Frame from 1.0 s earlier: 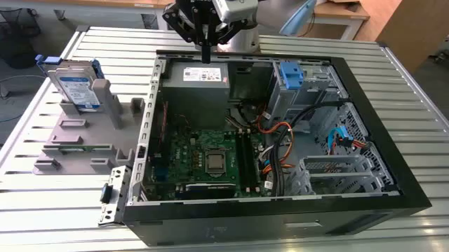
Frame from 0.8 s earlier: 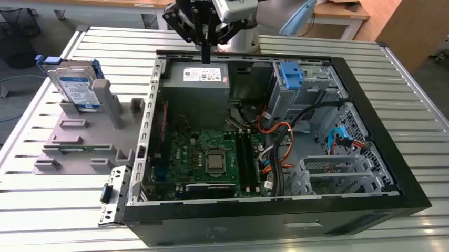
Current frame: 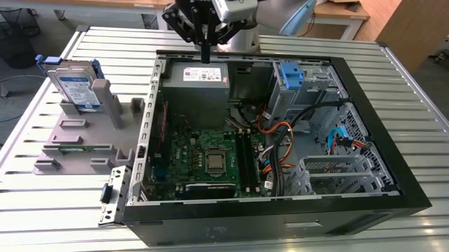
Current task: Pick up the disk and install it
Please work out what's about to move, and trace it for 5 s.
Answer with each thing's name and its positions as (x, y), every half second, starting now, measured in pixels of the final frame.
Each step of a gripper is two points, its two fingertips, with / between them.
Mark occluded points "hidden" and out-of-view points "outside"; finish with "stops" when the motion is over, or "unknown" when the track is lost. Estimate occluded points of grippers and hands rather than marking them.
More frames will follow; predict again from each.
gripper: (205, 62)/(205, 62) (204, 62)/(203, 62) (200, 61)/(200, 61) (197, 61)/(197, 61) (195, 61)/(194, 60) (194, 60)/(193, 60) (193, 60)/(193, 60) (191, 60)/(191, 60) (191, 60)/(191, 60) (190, 60)/(190, 60) (186, 60)/(186, 60)

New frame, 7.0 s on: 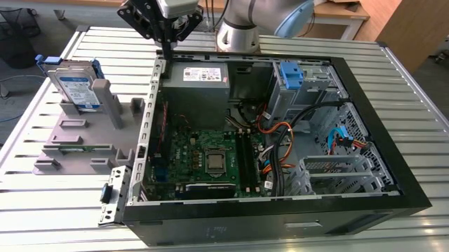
gripper: (169, 59)/(169, 59) (165, 59)/(165, 59) (161, 58)/(161, 58) (158, 58)/(158, 58) (156, 58)/(156, 58) (156, 58)/(156, 58) (156, 58)/(155, 58) (153, 58)/(153, 58) (149, 58)/(149, 58) stops

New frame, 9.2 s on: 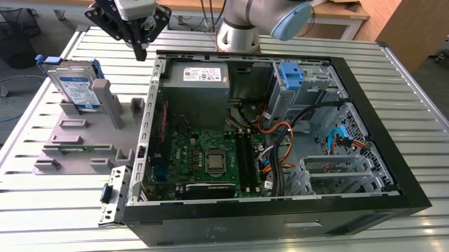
gripper: (142, 60)/(141, 60) (139, 59)/(139, 59) (136, 57)/(136, 57) (132, 56)/(132, 56) (127, 54)/(126, 54) (122, 53)/(121, 53) (117, 52)/(117, 52) (112, 51)/(112, 51) (108, 50)/(108, 50) (104, 50)/(103, 50) (101, 49)/(101, 49)

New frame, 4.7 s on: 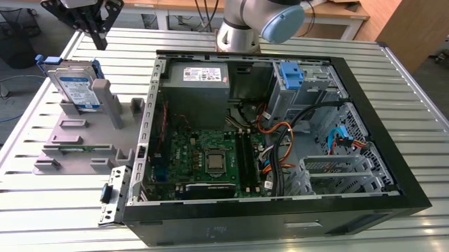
gripper: (102, 50)/(102, 49) (101, 49)/(101, 49) (101, 49)/(101, 49) (102, 48)/(101, 48) (102, 48)/(101, 48) (102, 48)/(101, 48) (102, 48)/(101, 48) (100, 47)/(100, 47) (98, 46)/(97, 46) (95, 45)/(94, 45) (91, 44)/(91, 44)

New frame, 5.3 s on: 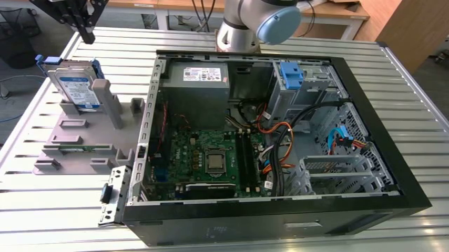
gripper: (90, 44)/(89, 44) (87, 43)/(87, 43) (85, 43)/(85, 43) (83, 43)/(83, 43) (82, 43)/(82, 43) (83, 42)/(82, 42) (80, 44)/(80, 44) (77, 44)/(76, 44) (73, 45)/(72, 45) (70, 46)/(70, 46) (69, 46)/(69, 46)

